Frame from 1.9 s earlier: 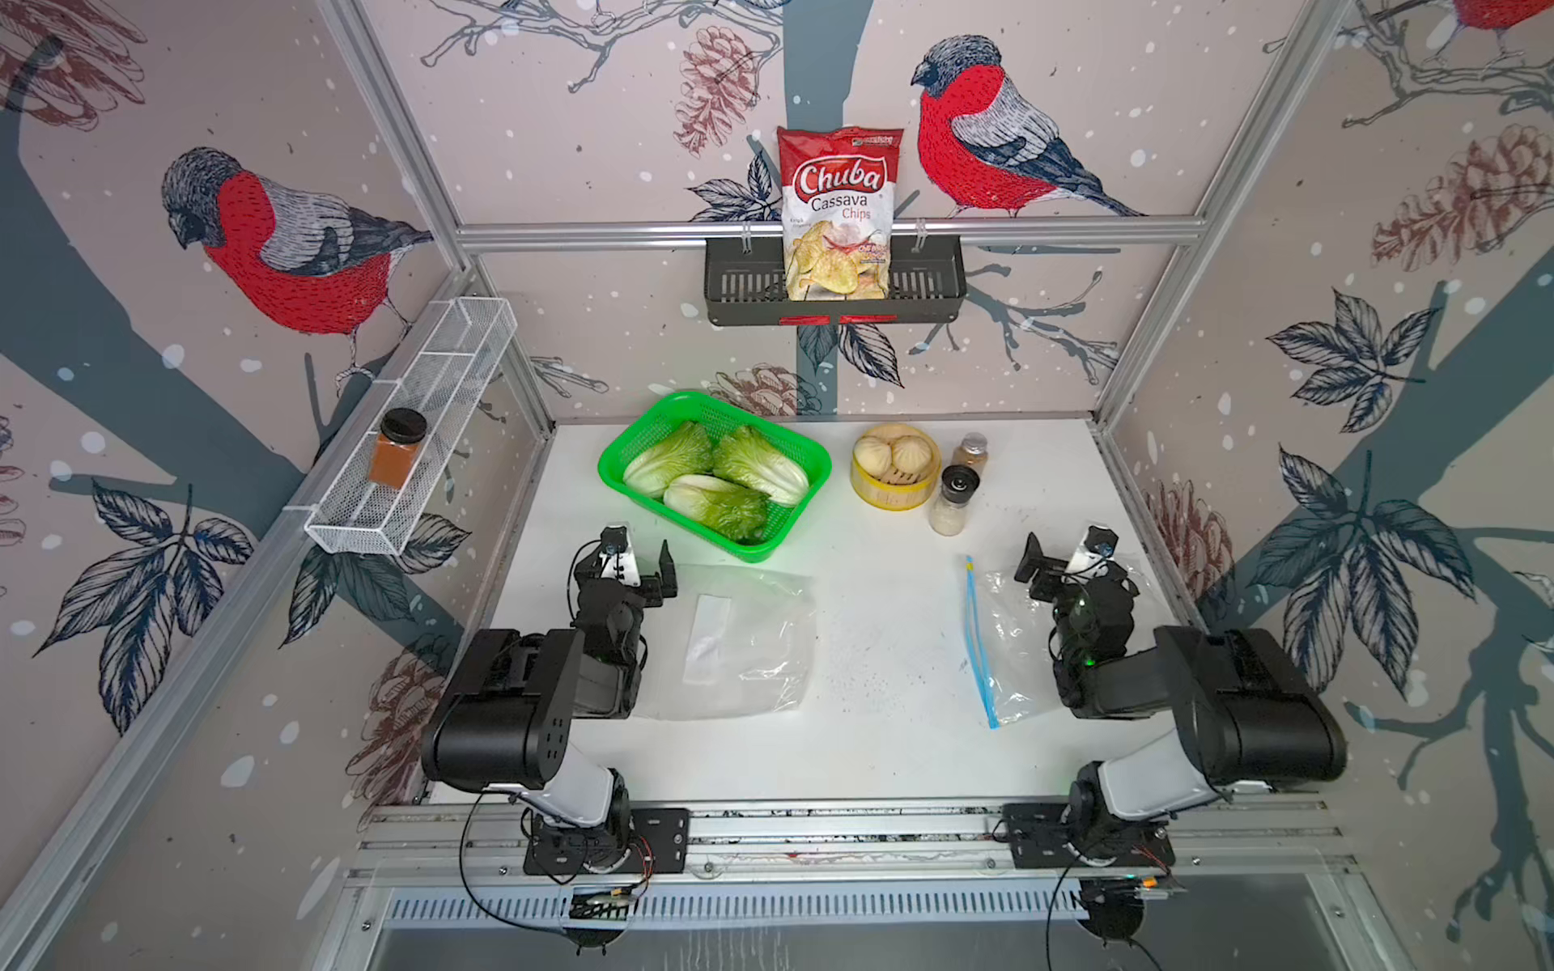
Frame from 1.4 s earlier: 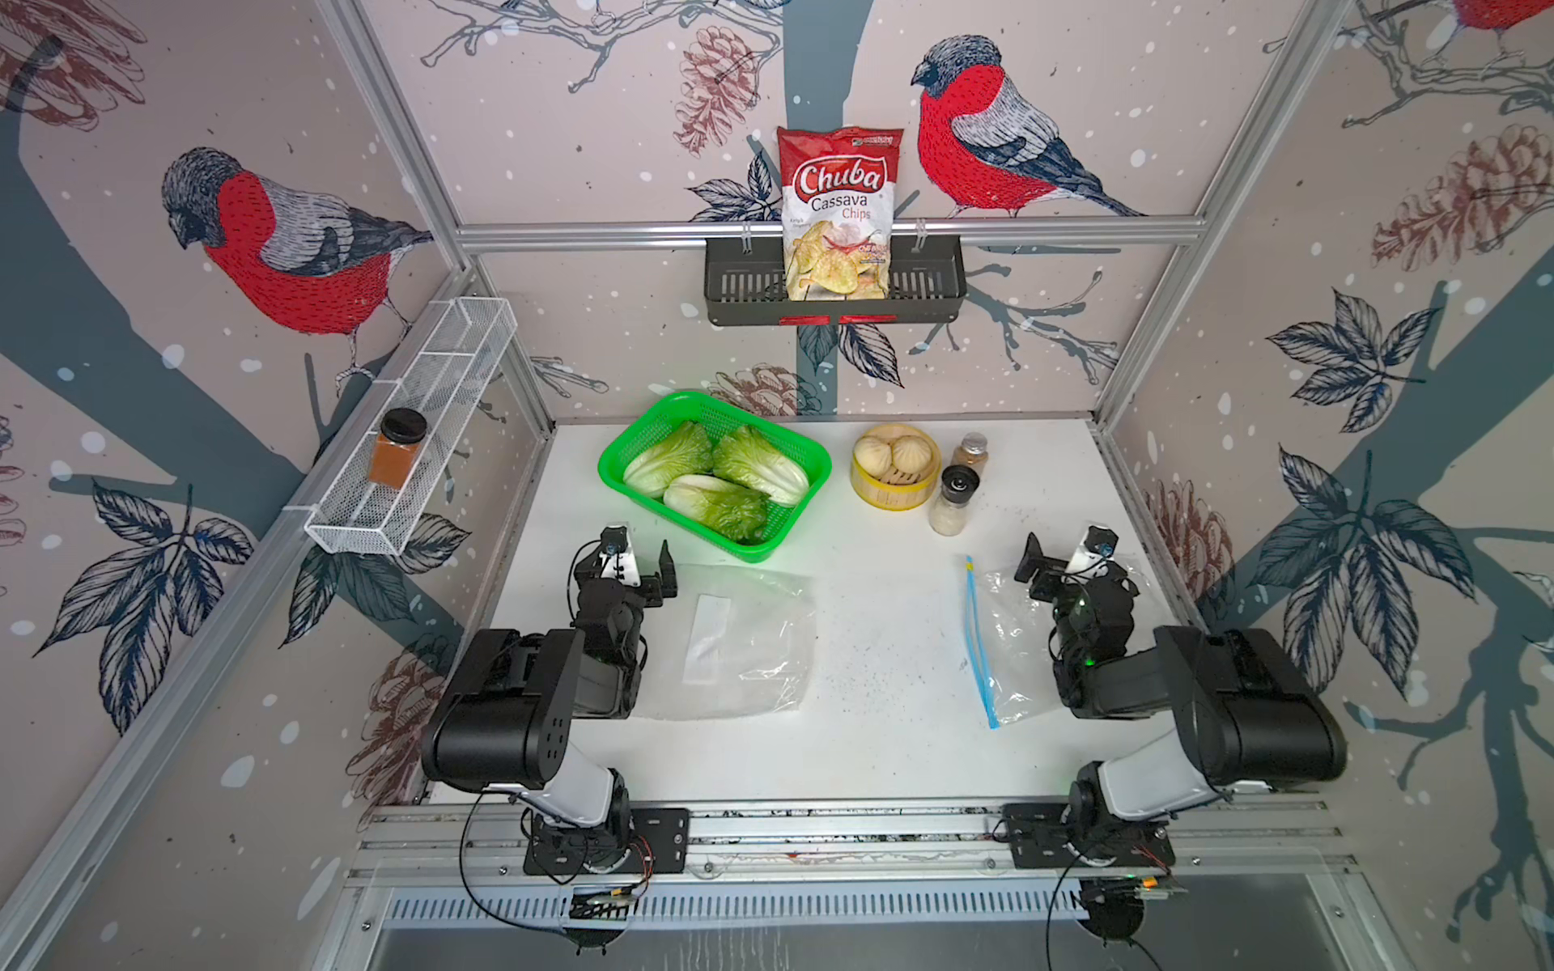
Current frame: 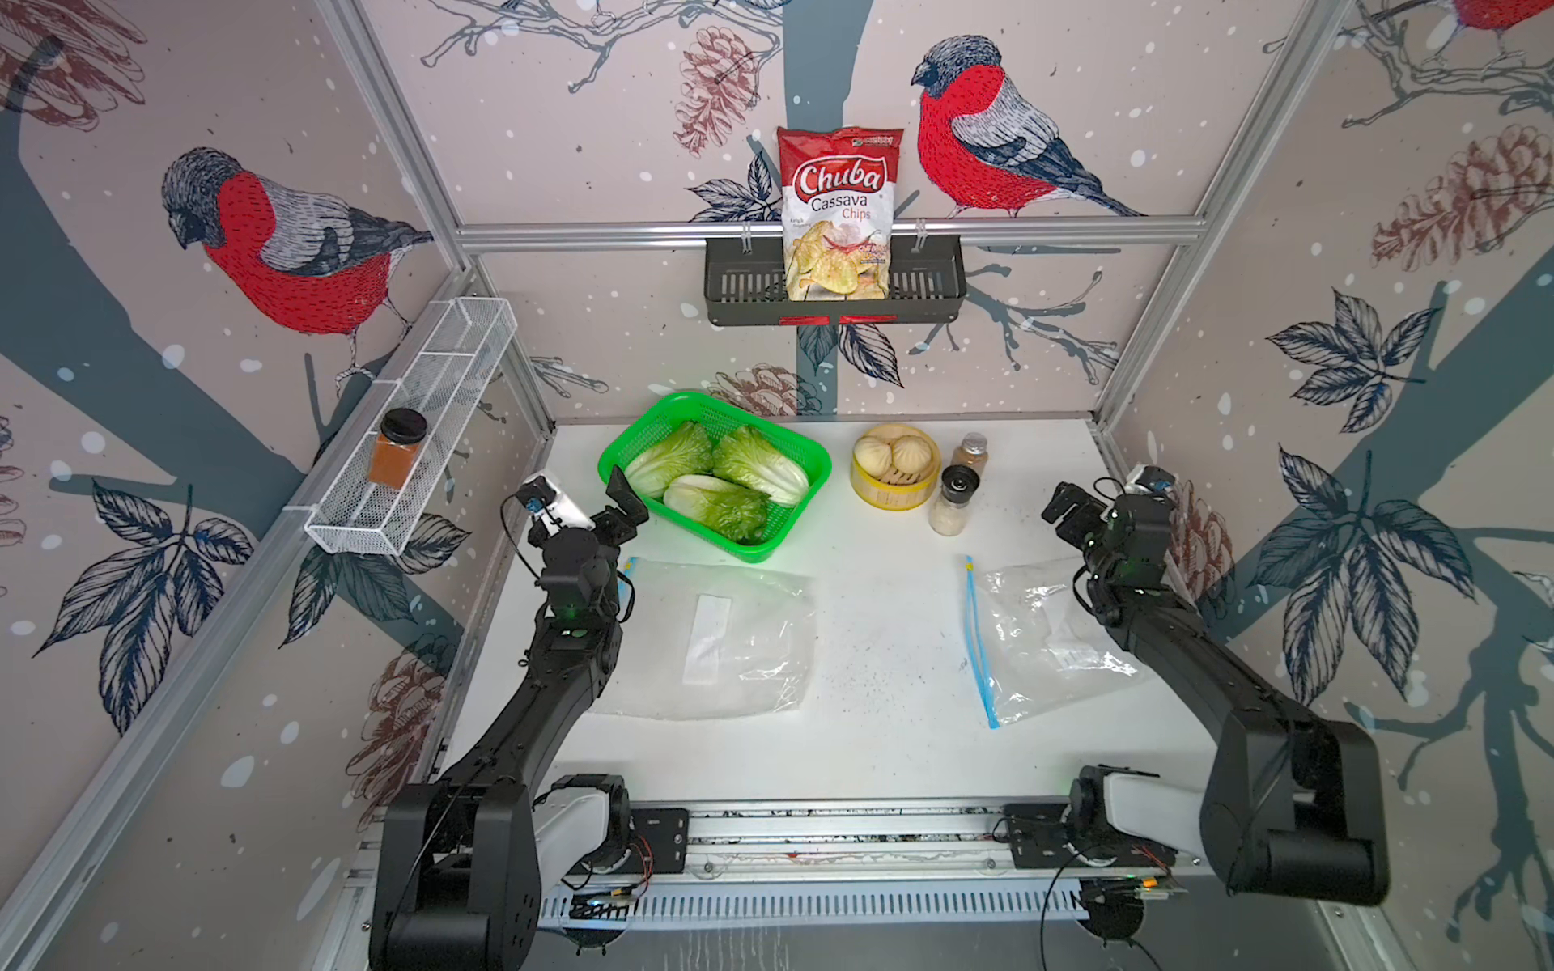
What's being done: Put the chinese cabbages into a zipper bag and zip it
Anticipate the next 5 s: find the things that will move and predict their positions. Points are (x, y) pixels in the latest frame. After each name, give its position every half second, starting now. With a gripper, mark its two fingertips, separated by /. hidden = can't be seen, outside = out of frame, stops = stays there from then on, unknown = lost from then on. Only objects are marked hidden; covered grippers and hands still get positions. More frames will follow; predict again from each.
clear zipper bag with blue seal: (711, 641) (711, 641) (711, 641) (737, 639) (748, 640) (750, 641) (762, 639) (796, 626) (815, 617) (825, 597) (832, 585)
robot's left gripper: (561, 498)/(616, 470) (646, 556)/(691, 526) (731, 617)/(778, 594) (791, 617)/(836, 600) (792, 582)/(837, 565) (712, 619)/(756, 590) (683, 647)/(728, 610) (644, 622)/(687, 582) (672, 617)/(705, 588) (685, 598)/(718, 568) (707, 603)/(737, 575)
robot's right gripper: (1062, 488)/(1113, 518) (952, 513)/(1006, 526) (901, 553)/(952, 556) (905, 556)/(955, 562) (848, 584)/(895, 581) (815, 616)/(847, 610) (827, 611)/(828, 611) (853, 574)/(853, 574) (860, 558)/(860, 558) (878, 539)/(878, 539) (888, 534)/(889, 534)

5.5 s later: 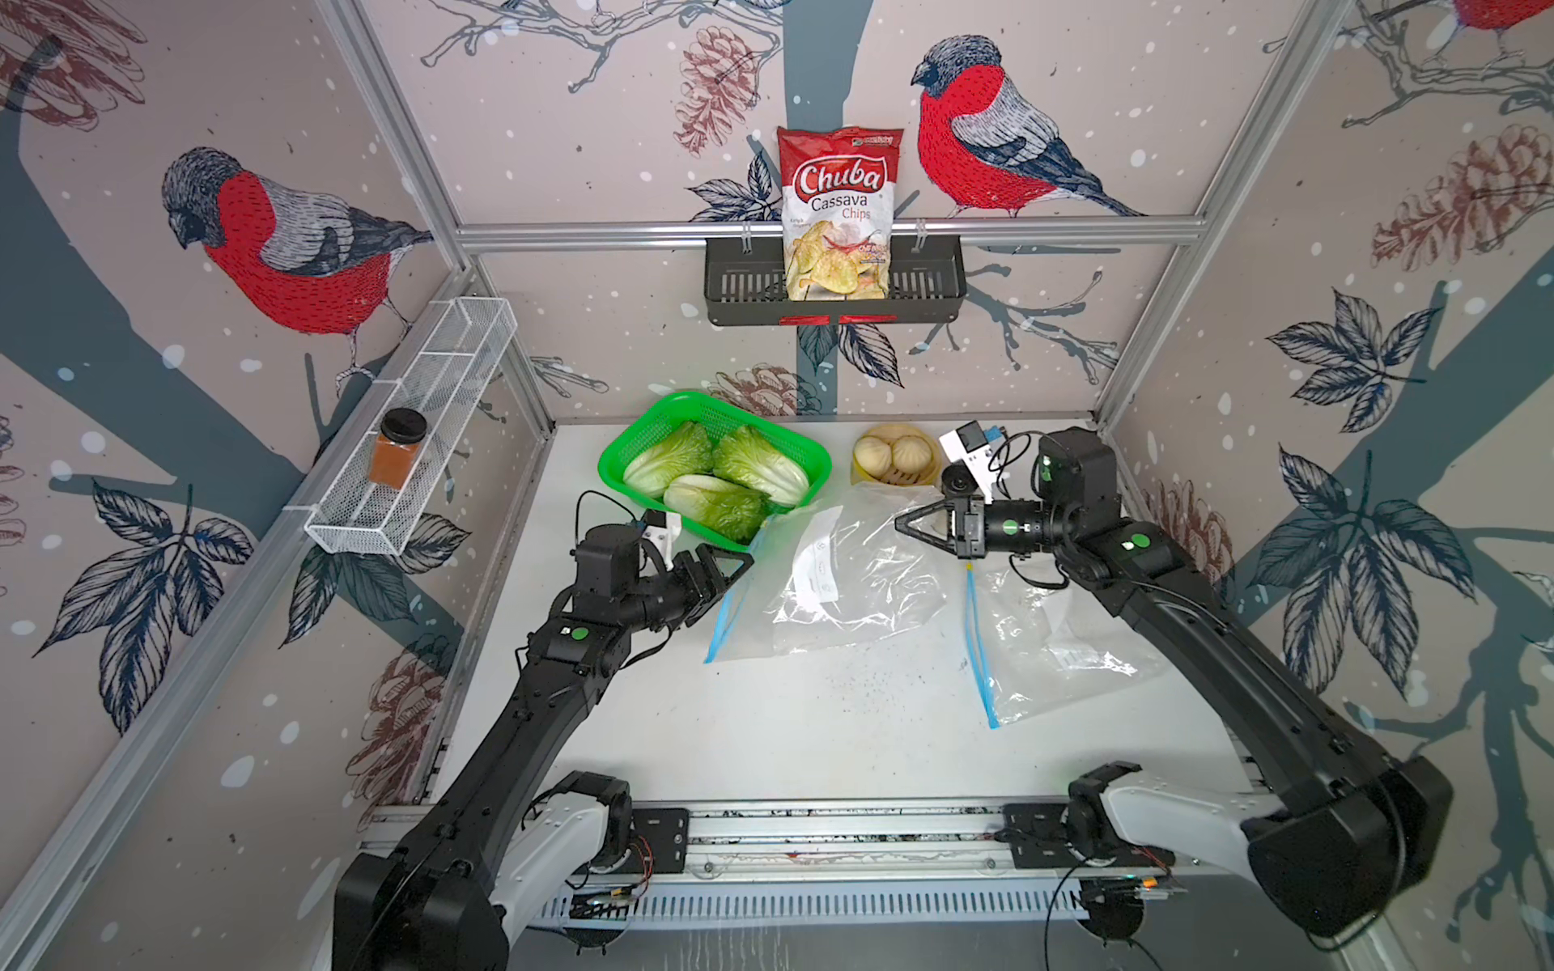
clear zipper bag with blue seal: (838, 573) (839, 573) (842, 571) (825, 539) (696, 487) (615, 581) (632, 605) (670, 603) (685, 612) (688, 620) (690, 624)
robot's left gripper: (730, 583)/(751, 561) (746, 580)/(759, 567) (752, 606)/(759, 598) (744, 553)/(745, 552) (636, 466)/(638, 466) (610, 509)/(612, 508) (725, 578)/(727, 578) (746, 605)/(747, 605) (760, 603)/(762, 603) (753, 585)/(780, 586) (722, 576)/(759, 570)
robot's right gripper: (897, 523)/(897, 523) (893, 522)/(893, 522) (895, 517)/(895, 517) (894, 513)/(905, 513) (870, 492)/(908, 496) (849, 502)/(886, 513) (812, 515)/(847, 528) (758, 527)/(788, 536) (757, 550)/(768, 553) stops

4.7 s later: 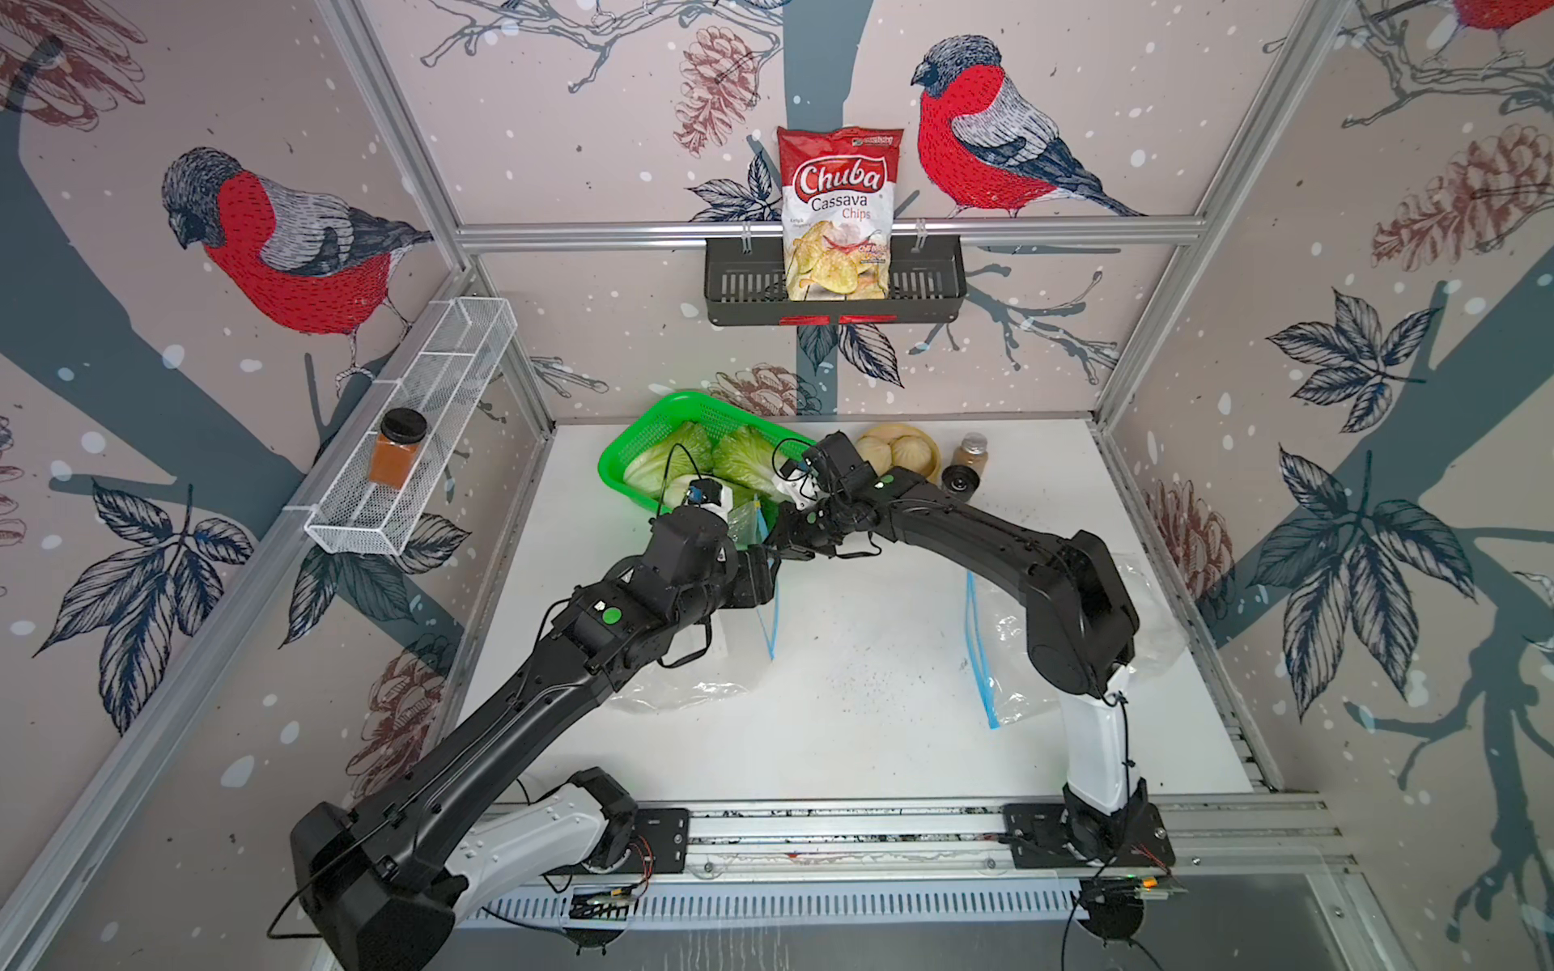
clear zipper bag with blue seal: (690, 621) (690, 626) (690, 623) (688, 610) (679, 598) (651, 601) (644, 600) (642, 607) (649, 606) stops
green plastic basket: (714, 473) (714, 473) (714, 473) (714, 473) (714, 473) (714, 473) (729, 480) (765, 496) stops
chinese cabbage: (719, 507) (719, 507) (719, 507) (719, 507) (719, 507) (719, 507) (735, 514) (771, 530) stops
chinese cabbage: (760, 464) (760, 464) (760, 464) (760, 464) (760, 464) (760, 464) (776, 471) (813, 486) stops
chinese cabbage: (670, 459) (670, 459) (670, 459) (670, 459) (670, 459) (670, 459) (685, 465) (718, 479) stops
robot's left gripper: (735, 560)/(777, 558) (729, 581)/(760, 575) (746, 568)/(747, 568) (725, 535)/(726, 535) (704, 555)/(704, 555) (679, 557)/(680, 557) (672, 549)/(673, 549) (675, 566)/(676, 566) (693, 565)/(693, 565) stops
robot's right gripper: (759, 554)/(760, 554) (754, 553)/(755, 554) (759, 556)/(763, 556) (768, 565)/(782, 566) (755, 532)/(783, 533) (777, 498)/(812, 508) (790, 504)/(824, 512) (856, 528)/(889, 531) (814, 521)/(857, 531) (777, 530)/(815, 548) (783, 525)/(801, 537)

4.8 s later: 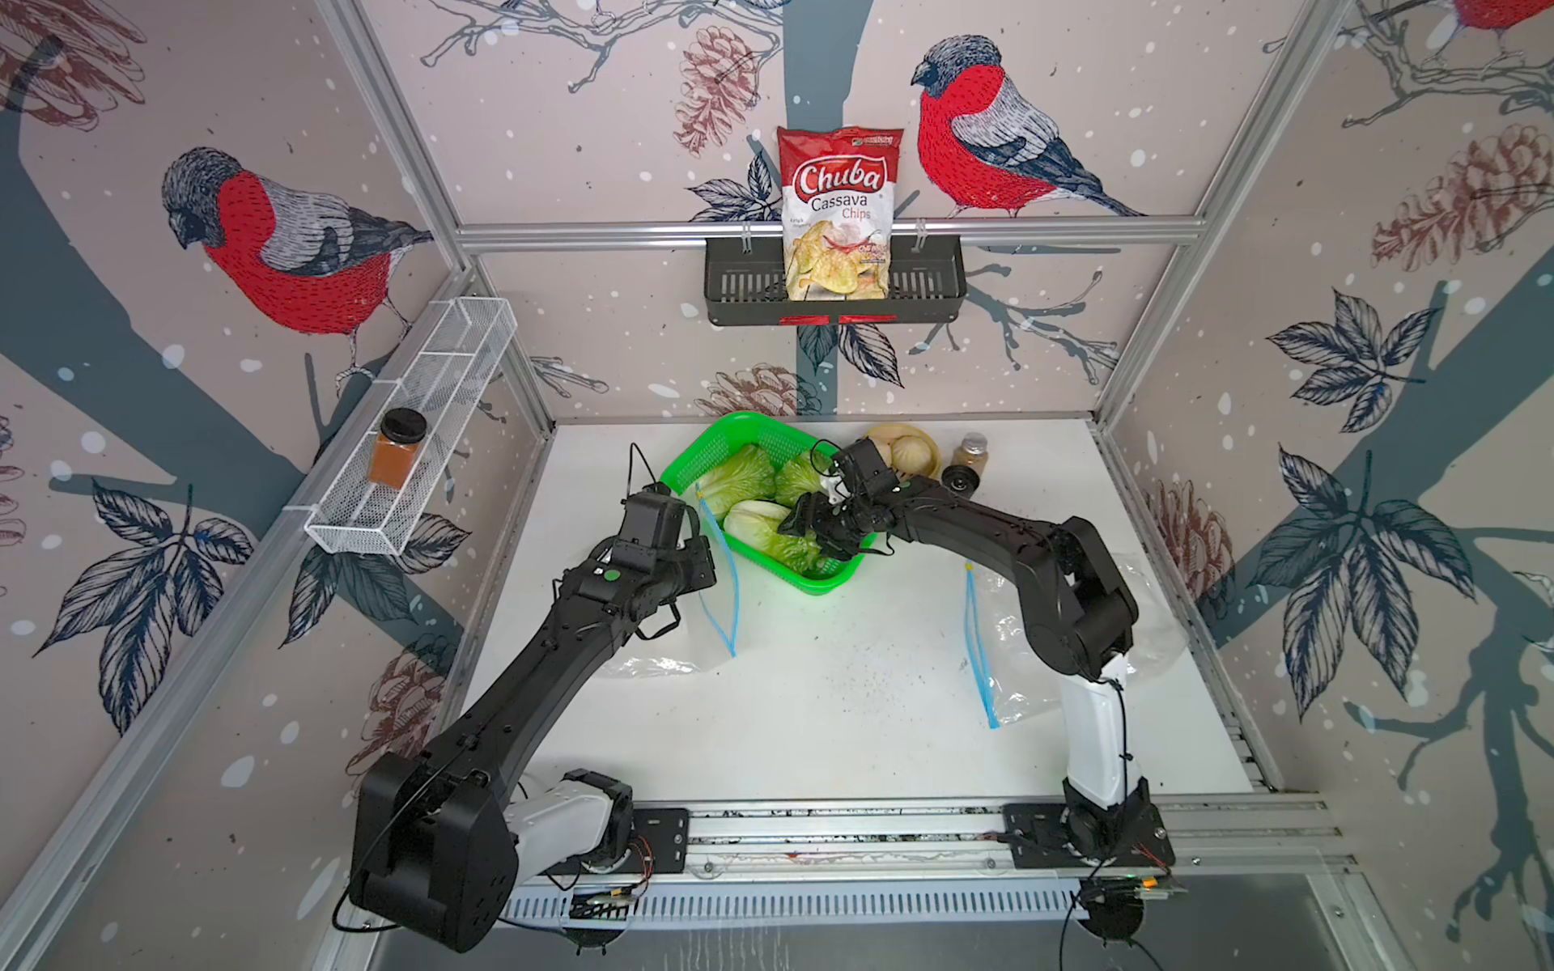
clear zipper bag with blue seal: (660, 604) (658, 604) (658, 600) (662, 602) (667, 602) (668, 589) (673, 573) (673, 580) (680, 574) (685, 561) (694, 566)
chinese cabbage: (779, 534) (784, 523) (784, 499) (793, 508) (777, 543) (773, 549) (756, 553) (738, 549) (736, 561) stops
robot's left gripper: (700, 560)/(700, 560) (696, 562)/(697, 562) (698, 555)/(699, 555) (706, 556)/(707, 556) (706, 554)/(706, 554) (709, 537)/(710, 537) (717, 529)/(718, 529) (719, 524)/(720, 524) (729, 517)/(729, 517) (738, 515)/(738, 515) (719, 512)/(719, 512)
robot's right gripper: (780, 529)/(808, 546) (793, 515)/(793, 515) (801, 489)/(802, 490) (820, 496)/(821, 496) (794, 540)/(795, 539) (788, 549)/(790, 548) (769, 554)/(770, 553) (742, 545)/(743, 545) (745, 564)/(747, 563) (741, 558)/(747, 553) (739, 540)/(754, 526)

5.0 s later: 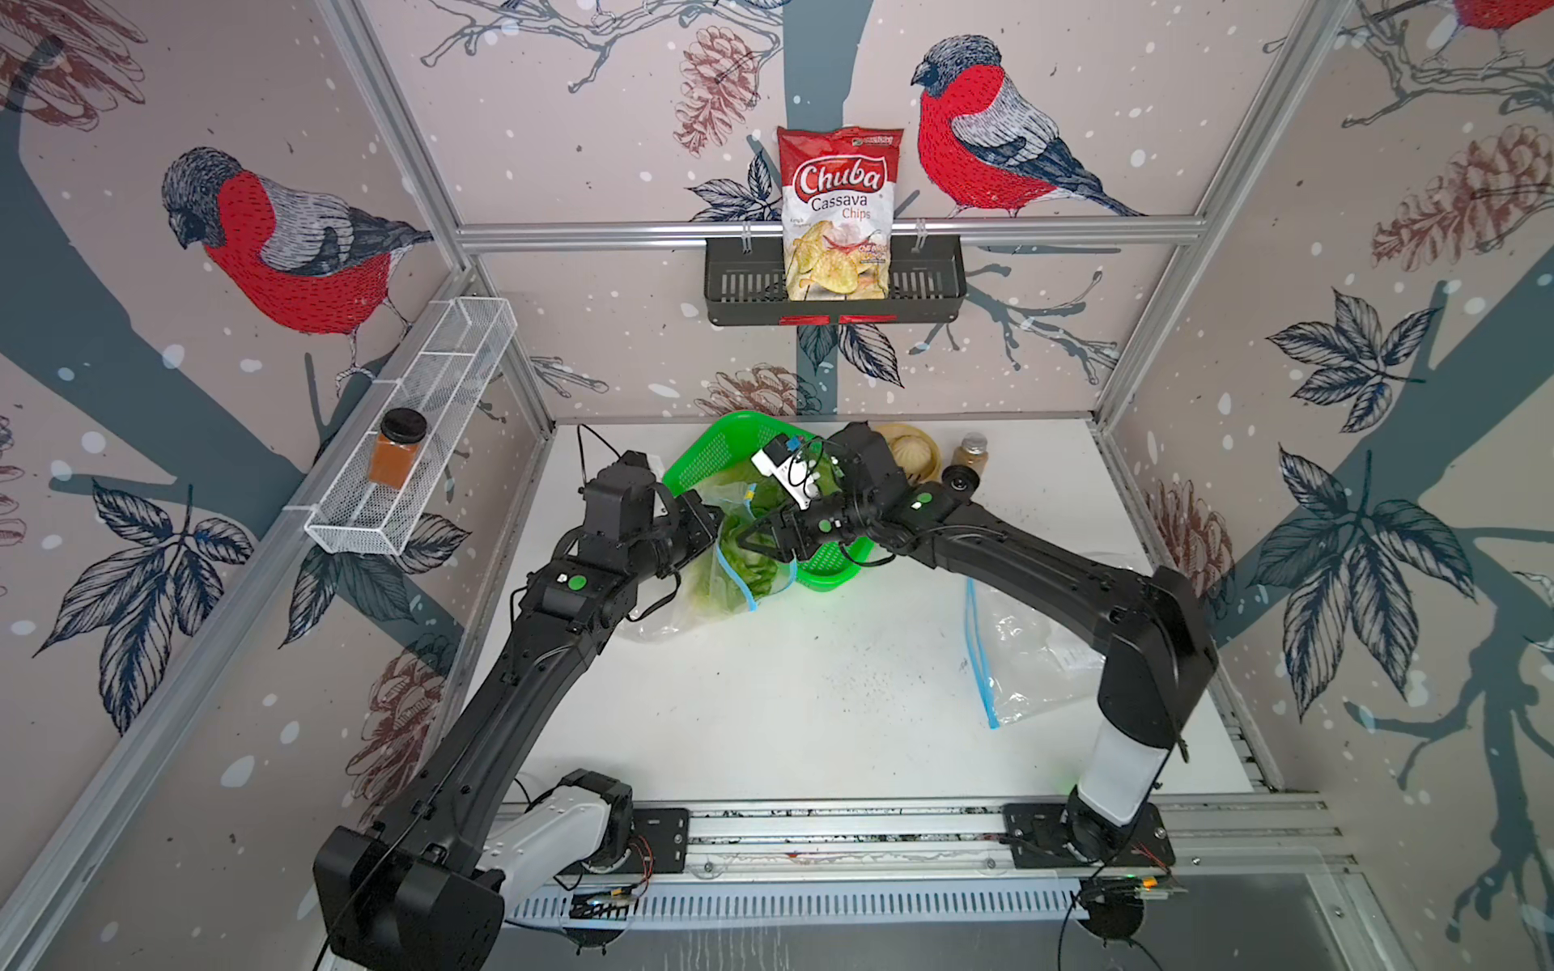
clear zipper bag with blue seal: (694, 566) (692, 569) (690, 572) (688, 560) (686, 539) (675, 527) (626, 539) (647, 551) (651, 555) stops
green plastic basket: (779, 500) (779, 500) (779, 500) (781, 500) (783, 500) (784, 500) (780, 500) (784, 500) (784, 500) (802, 521) (813, 535)
chinese cabbage: (729, 563) (724, 565) (720, 567) (709, 564) (693, 556) (673, 561) (619, 579) stops
chinese cabbage: (830, 495) (830, 495) (830, 495) (831, 495) (832, 495) (833, 495) (830, 495) (830, 495) (830, 497) (846, 529) (858, 545)
chinese cabbage: (736, 490) (736, 490) (736, 490) (736, 491) (737, 492) (738, 493) (736, 492) (738, 491) (738, 490) (748, 508) (758, 519)
robot's left gripper: (720, 513)/(721, 512) (709, 514)/(710, 514) (710, 517)/(710, 517) (693, 507)/(694, 507) (632, 492)/(633, 491) (625, 468)/(626, 467) (595, 474)/(595, 474) (675, 505)/(676, 505) (682, 503)/(682, 502) (678, 517)/(678, 517) (689, 541)/(690, 540)
robot's right gripper: (737, 543)/(752, 530) (785, 538)/(807, 536) (763, 558)/(768, 558) (747, 532)/(748, 532) (711, 492)/(713, 492) (692, 480)/(695, 479) (709, 462)/(724, 462) (800, 460)/(833, 463) (792, 461)/(832, 461) (801, 502)/(838, 495) (815, 520)/(852, 510)

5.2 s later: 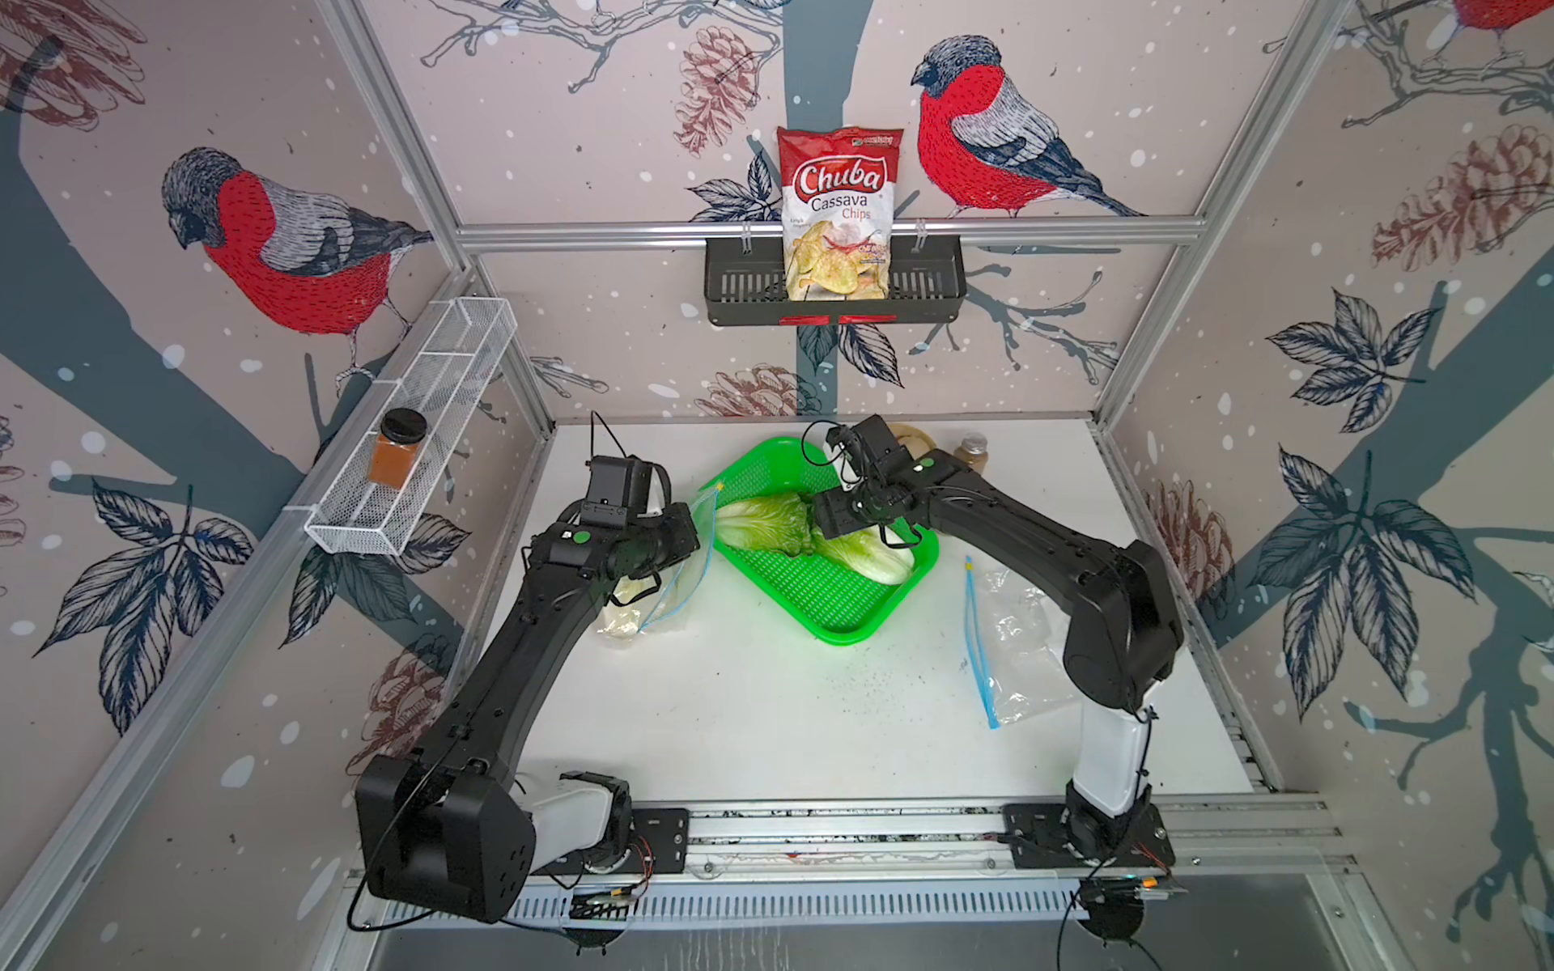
chinese cabbage: (862, 549) (862, 547) (863, 531) (856, 495) (826, 456) (772, 437) (736, 452) (735, 470) (719, 477) (718, 484) (704, 507)
robot's left gripper: (692, 537)/(693, 536) (692, 512)/(693, 512) (693, 519)/(693, 519) (697, 505)/(698, 505) (703, 486)/(703, 486) (695, 482)/(695, 482) (696, 488)/(696, 487) (688, 482)/(689, 481) (672, 480)/(673, 480) stops
robot's right gripper: (817, 519)/(859, 505) (820, 536)/(856, 516) (836, 521)/(845, 516) (851, 469)/(854, 468) (841, 425)/(844, 426) (794, 405)/(796, 406) (761, 424)/(762, 426) (771, 446)/(772, 449) (747, 450)/(748, 451) (744, 468)/(746, 470) (719, 503)/(724, 505)

